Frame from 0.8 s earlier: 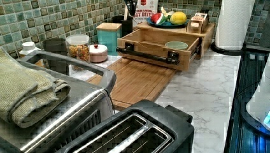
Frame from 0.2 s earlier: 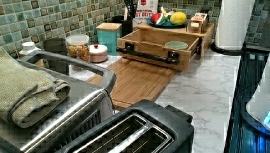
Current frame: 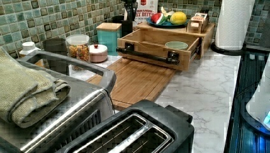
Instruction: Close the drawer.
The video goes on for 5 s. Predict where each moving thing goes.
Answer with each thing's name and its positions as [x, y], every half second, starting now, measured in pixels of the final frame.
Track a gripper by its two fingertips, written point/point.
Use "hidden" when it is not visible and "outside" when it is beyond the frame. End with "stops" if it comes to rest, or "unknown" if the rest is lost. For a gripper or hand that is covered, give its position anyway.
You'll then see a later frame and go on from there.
wooden drawer with black handle: [158, 48] [158, 48] [158, 48] [158, 48] [158, 48] [158, 48] [158, 48] [159, 48] [161, 46] [165, 43] [170, 40]
black robot gripper: [132, 21]/[130, 20] [128, 34]/[126, 33] [126, 47]/[125, 46] [129, 60]/[127, 59] [133, 68]/[131, 67] [137, 74]/[135, 73] [138, 74]/[136, 73] [141, 67]/[140, 66] [144, 63]/[143, 62] [149, 58]/[147, 57] [156, 52]/[154, 51]

